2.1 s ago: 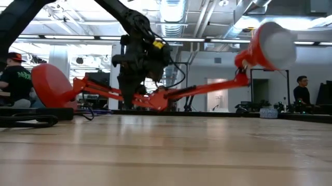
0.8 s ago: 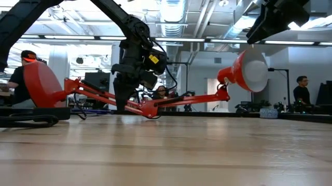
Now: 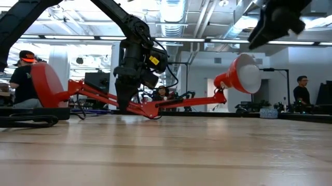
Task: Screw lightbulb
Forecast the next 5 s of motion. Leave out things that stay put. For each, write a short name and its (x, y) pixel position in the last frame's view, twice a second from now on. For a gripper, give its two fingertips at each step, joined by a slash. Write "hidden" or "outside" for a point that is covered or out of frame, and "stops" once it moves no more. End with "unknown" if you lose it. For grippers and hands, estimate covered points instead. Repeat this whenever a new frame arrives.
red desk lamp: (146, 91) (146, 101) (135, 100) (134, 100) (134, 100) (134, 100) (134, 100) (134, 100) (134, 100) (135, 100) (139, 100)
white lightbulb: (247, 75) (232, 94) (228, 92) (227, 92) (226, 93) (226, 93) (226, 93) (226, 93) (226, 93) (226, 93) (228, 92)
left gripper: (122, 114)/(125, 112) (123, 114)/(125, 112) (111, 113)/(114, 111) (105, 104)/(109, 101) (100, 95)/(104, 92) (138, 80)/(140, 78) (156, 91)/(157, 90) (160, 108)/(157, 104) (179, 112)/(170, 108) (181, 119)/(175, 114) (176, 119)/(171, 114)
right gripper: (250, 50)/(248, 41) (245, 70)/(243, 58) (249, 51)/(248, 49) (248, 50)/(247, 48) (246, 50)/(246, 47) (244, 58)/(243, 56) (236, 68)/(241, 67) (232, 74)/(233, 72) (232, 75)/(233, 72) (233, 76)/(234, 73) (235, 81)/(236, 75)

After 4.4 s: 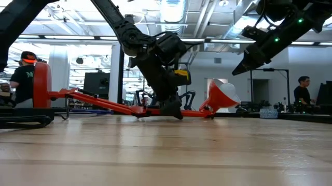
red desk lamp: (134, 100) (138, 100) (142, 100) (146, 100) stops
white lightbulb: (226, 93) (228, 92) (230, 91) (232, 90) (232, 90) (232, 90) (233, 90) stops
left gripper: (182, 119)/(175, 114) (177, 119)/(172, 114) (172, 119)/(168, 115) stops
right gripper: (232, 75)/(233, 73) (235, 80)/(236, 75) (237, 85)/(238, 77) (239, 90)/(241, 79) (232, 94)/(236, 84) (234, 97)/(231, 83) (233, 92)/(233, 80) (229, 82)/(239, 78) (228, 78)/(242, 78) (230, 83)/(246, 83) (228, 87)/(247, 87)

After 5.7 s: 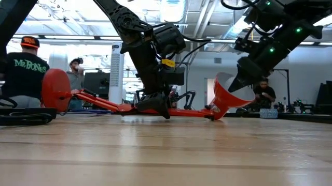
right gripper: (229, 91)/(240, 86) (233, 92)/(242, 85) (237, 92)/(243, 85) (242, 92)/(245, 84) (232, 90)/(249, 89) (232, 92)/(247, 88) (238, 96)/(239, 84) (241, 96)/(234, 79) (237, 86)/(243, 76) (237, 86)/(255, 89) (232, 91)/(251, 94)

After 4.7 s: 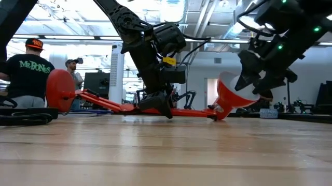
red desk lamp: (152, 100) (152, 100) (152, 100) (153, 100) (154, 100) (154, 100) (154, 100) (153, 100) (152, 97) (153, 92) (156, 73)
white lightbulb: (239, 89) (239, 89) (239, 89) (240, 89) (241, 88) (242, 91) (243, 92) (242, 88) (246, 57) (269, 20) (294, 21)
left gripper: (171, 119)/(169, 115) (171, 119)/(169, 115) (171, 119)/(169, 115) (172, 119)/(170, 115) (173, 119)/(171, 115) (172, 119)/(170, 115) (172, 119)/(170, 115) (171, 119)/(169, 115) (172, 115)/(170, 111) (175, 111)/(172, 108) (181, 80)/(178, 77)
right gripper: (236, 90)/(253, 94) (229, 91)/(249, 95) (234, 94)/(243, 88) (241, 97)/(236, 82) (246, 98)/(236, 79) (247, 97)/(240, 80) (247, 99)/(243, 82) (244, 96)/(245, 78) (246, 61)/(252, 44) (271, 18)/(276, 7) (299, 17)/(303, 4)

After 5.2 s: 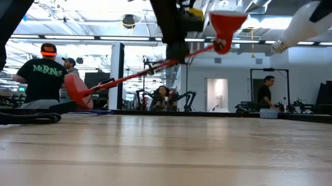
red desk lamp: (157, 64) (171, 83) (176, 93) (177, 92) (177, 93) (174, 99) stops
white lightbulb: (304, 26) (302, 40) (301, 44) (303, 42) (304, 41) (304, 41) (305, 41) (305, 40) stops
left gripper: (183, 65)/(181, 63) (175, 15)/(181, 17) (189, 38)/(186, 35) (193, 61)/(193, 56) (196, 81)/(198, 75) (196, 91)/(199, 88) (201, 93)/(202, 90) (200, 116)/(199, 111) (199, 122)/(199, 117) (199, 122)/(199, 118) (196, 119)/(196, 116)
right gripper: (310, 21)/(313, 6) (306, 38)/(309, 23) (306, 42)/(309, 27) (309, 40)/(311, 25) (311, 39)/(313, 23) (312, 38)/(314, 22) (312, 38)/(314, 22) (315, 36)/(317, 21) stops

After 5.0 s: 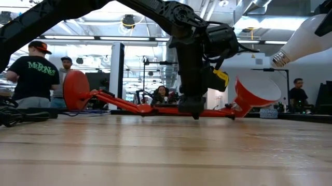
red desk lamp: (172, 100) (166, 78) (162, 60) (161, 56) (161, 56) (160, 54) (153, 48) (149, 49) (152, 50) stops
white lightbulb: (306, 38) (305, 47) (298, 60) (275, 93) (273, 108) (273, 110) (268, 111) (259, 111) (258, 111) (262, 111) (268, 111)
left gripper: (196, 119)/(196, 116) (195, 87)/(194, 84) (193, 59)/(192, 57) (193, 54)/(192, 52) (193, 54)/(192, 52) (194, 50)/(193, 47) (193, 26)/(191, 23) outside outside outside outside
right gripper: (315, 34)/(317, 19) (315, 44)/(316, 29) (307, 59)/(307, 45) (272, 95)/(276, 86) (265, 111)/(269, 103) (253, 97)/(256, 92) (217, 53)/(222, 52) (175, 52)/(180, 52) (156, 49)/(163, 49) (153, 32)/(161, 33) (158, 32)/(163, 33)

